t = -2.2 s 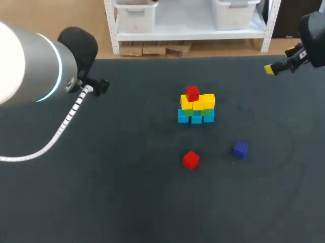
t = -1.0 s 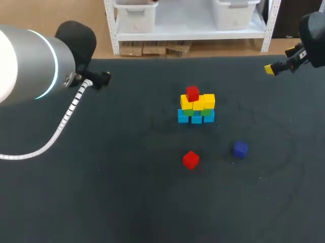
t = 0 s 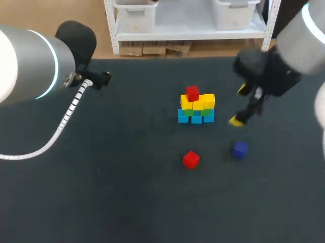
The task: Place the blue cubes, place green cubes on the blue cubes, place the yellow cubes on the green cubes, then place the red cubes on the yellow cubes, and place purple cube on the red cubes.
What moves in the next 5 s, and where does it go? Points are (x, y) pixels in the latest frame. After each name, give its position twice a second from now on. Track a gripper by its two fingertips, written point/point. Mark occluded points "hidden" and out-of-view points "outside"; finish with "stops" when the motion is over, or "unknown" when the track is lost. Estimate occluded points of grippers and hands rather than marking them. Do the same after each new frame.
red cube: (191, 160) (191, 160) (191, 160) (191, 160) (191, 160) (191, 160) (190, 159) (193, 158) (204, 140) (211, 111) (209, 95)
robot's right gripper: (233, 123)/(240, 96) (206, 151)/(207, 126) (207, 155)/(205, 132) (203, 166)/(197, 138) (202, 171)/(192, 144) (198, 173)/(183, 148) (198, 167)/(186, 148) (194, 160)/(190, 152) (207, 145)/(203, 136) (214, 115)/(211, 106) (213, 97)/(212, 88)

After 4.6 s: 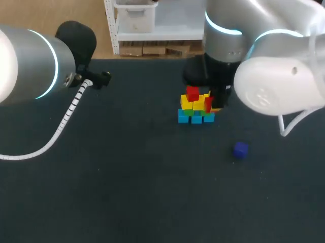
red cube: (212, 105) (208, 92) (206, 89) (206, 90) (205, 92) stops
robot's right gripper: (214, 109)/(213, 100) (211, 96)/(210, 87) (208, 93)/(208, 84) (208, 94)/(208, 86) (208, 96)/(208, 87) (207, 97)/(207, 89) (207, 98)/(207, 89) (207, 101)/(207, 78) (230, 100)/(236, 76) (235, 135)/(238, 110) (240, 150)/(246, 128)

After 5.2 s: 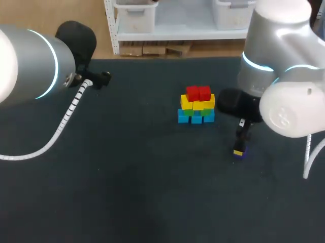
purple cube: (240, 150) (242, 144) (248, 117) (227, 103) (207, 88) (201, 85) stops
robot's right gripper: (239, 153)/(245, 131) (240, 147)/(243, 137) (246, 118)/(248, 110) (227, 86)/(227, 76) (203, 88)/(202, 78) (200, 88)/(198, 78) (198, 87)/(197, 78) (198, 87)/(197, 78) (198, 90)/(196, 75) (199, 87)/(198, 78) (200, 87)/(199, 78)

